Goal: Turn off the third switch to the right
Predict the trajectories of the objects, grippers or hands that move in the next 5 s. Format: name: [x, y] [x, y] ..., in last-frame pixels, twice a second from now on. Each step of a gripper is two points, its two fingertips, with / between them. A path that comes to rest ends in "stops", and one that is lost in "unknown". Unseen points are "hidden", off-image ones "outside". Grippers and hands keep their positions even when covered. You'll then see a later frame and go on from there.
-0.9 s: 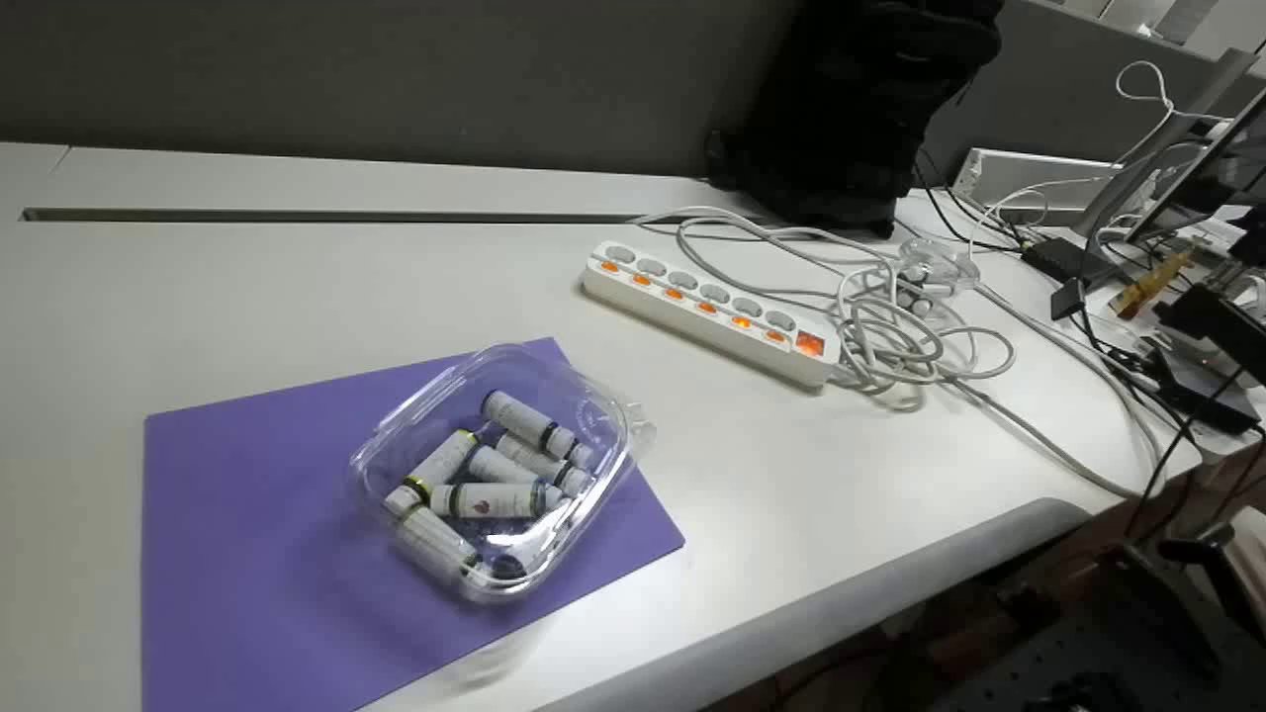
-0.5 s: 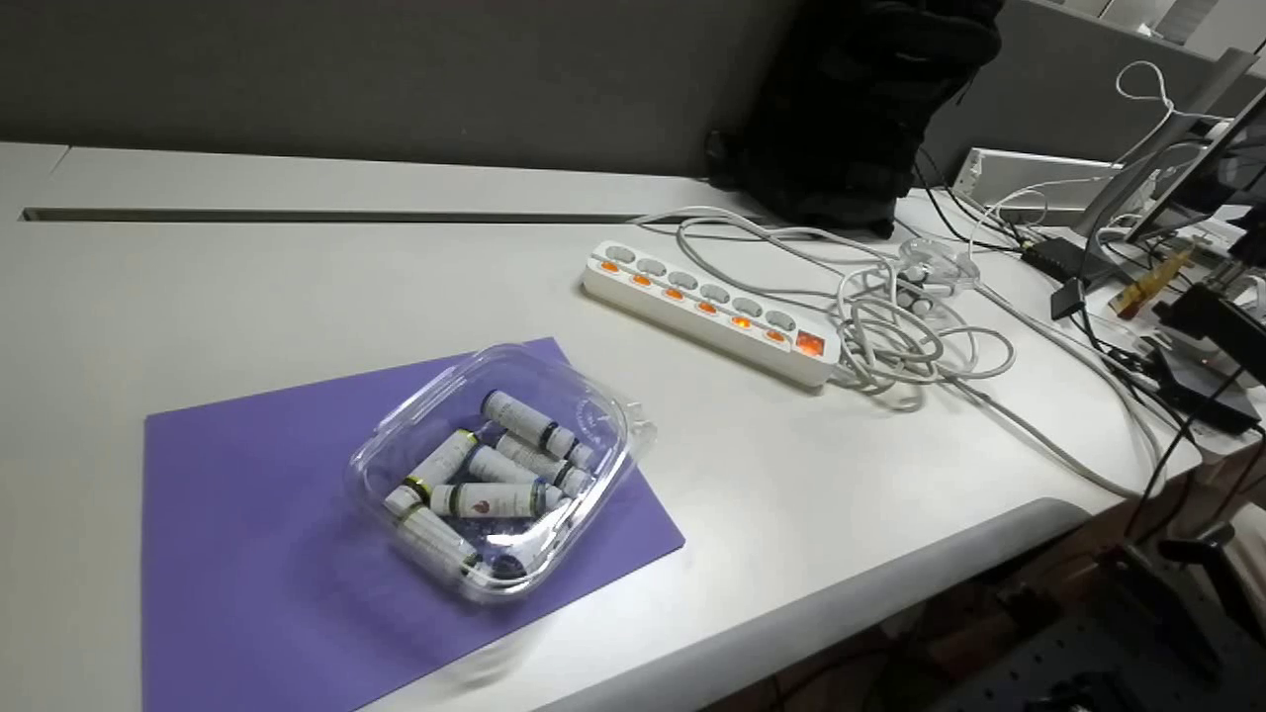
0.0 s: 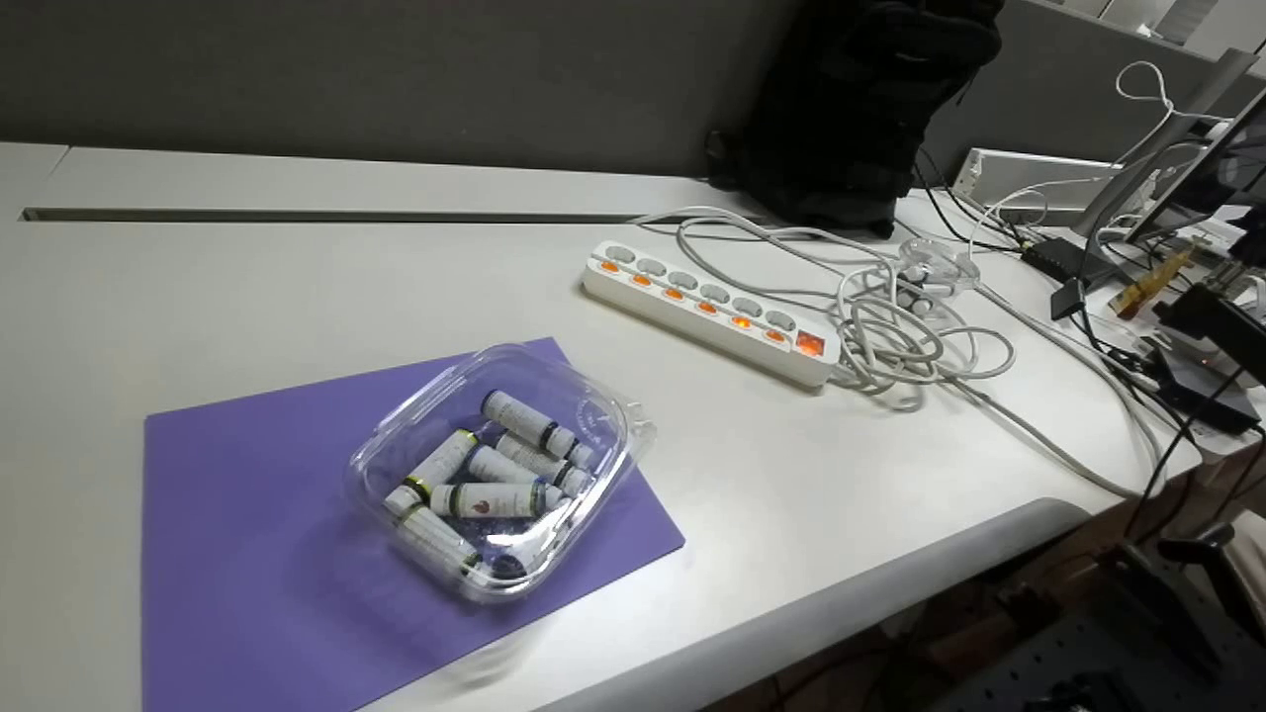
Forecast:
robot gripper: outside outside [827, 206]/[882, 222] [829, 213]/[875, 226] [832, 225]/[862, 234] [836, 237]/[849, 243] [823, 253]/[832, 257] [800, 290]/[808, 294] [792, 316]/[800, 320] [784, 318]/[794, 321] [763, 318]/[771, 320]

